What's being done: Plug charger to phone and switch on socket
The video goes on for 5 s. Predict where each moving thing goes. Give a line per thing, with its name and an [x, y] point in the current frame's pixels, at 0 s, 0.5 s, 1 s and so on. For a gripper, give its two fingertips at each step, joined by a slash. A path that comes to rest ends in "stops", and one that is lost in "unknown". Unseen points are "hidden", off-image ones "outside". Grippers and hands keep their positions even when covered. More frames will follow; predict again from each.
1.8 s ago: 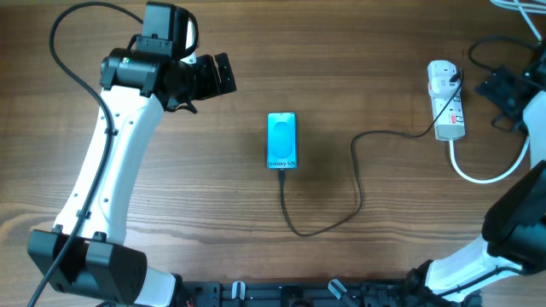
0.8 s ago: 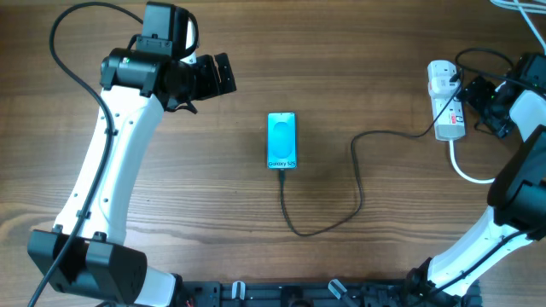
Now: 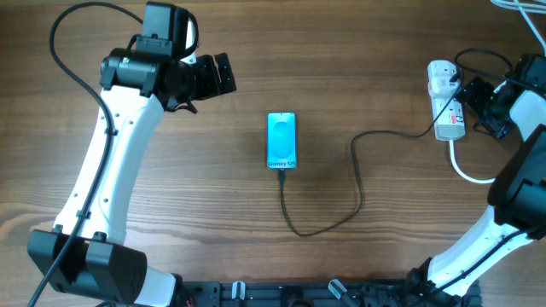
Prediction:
robot's right gripper: [460, 97]/[488, 123] [459, 98]/[486, 125] [458, 98]/[484, 124] [455, 106]/[482, 133] [471, 98]/[505, 129] [443, 103]/[488, 127] [421, 133]/[463, 153] [415, 144]/[456, 165] [421, 129]/[470, 137] [393, 155]/[445, 141] [393, 158]/[440, 154]

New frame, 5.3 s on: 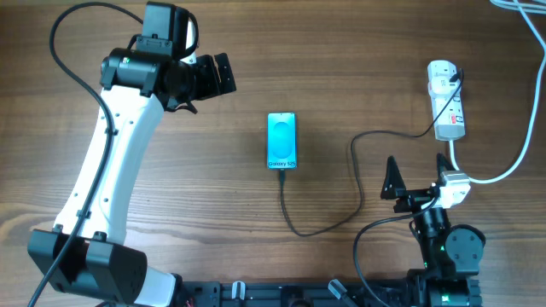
robot's left gripper: [190, 92]/[232, 80] [190, 92]/[232, 80] [190, 92]/[232, 80] [190, 92]/[232, 80] [190, 92]/[232, 80] [187, 102]/[230, 90] [172, 144]/[216, 133] [182, 155]/[226, 164] [181, 158]/[225, 173] [172, 158]/[215, 169] [160, 157]/[203, 162]

